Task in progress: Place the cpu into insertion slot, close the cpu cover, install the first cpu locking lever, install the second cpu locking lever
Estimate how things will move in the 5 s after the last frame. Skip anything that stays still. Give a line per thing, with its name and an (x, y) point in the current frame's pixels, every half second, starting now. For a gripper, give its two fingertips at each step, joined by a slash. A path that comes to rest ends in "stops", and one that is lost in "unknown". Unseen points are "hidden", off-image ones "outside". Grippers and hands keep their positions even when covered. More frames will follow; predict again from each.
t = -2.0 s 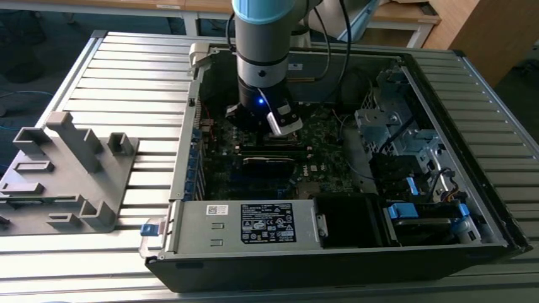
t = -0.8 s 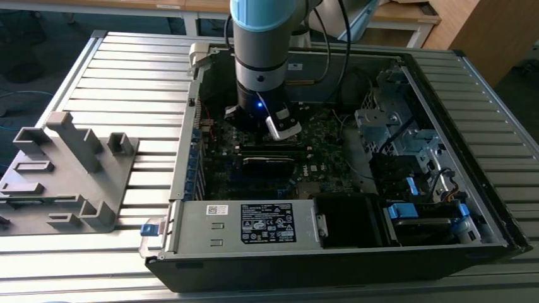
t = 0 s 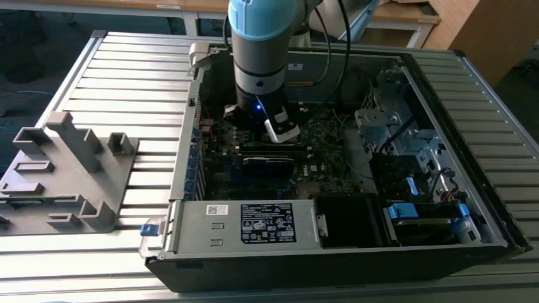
gripper: (261, 137)/(261, 137) (261, 135)/(261, 135) (261, 131)/(261, 131) (262, 126)/(261, 126) (262, 123)/(261, 123) (264, 123)/(263, 123) (267, 125)/(267, 125) (271, 126)/(271, 126) stops

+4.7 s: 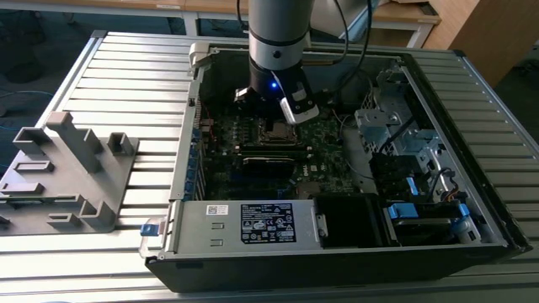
gripper: (272, 128)/(272, 128) (272, 129)/(271, 129) (270, 130)/(270, 130) (269, 132)/(269, 132) (269, 133)/(269, 133) (269, 134)/(268, 134) (269, 136)/(268, 136) (268, 137)/(268, 137) stops

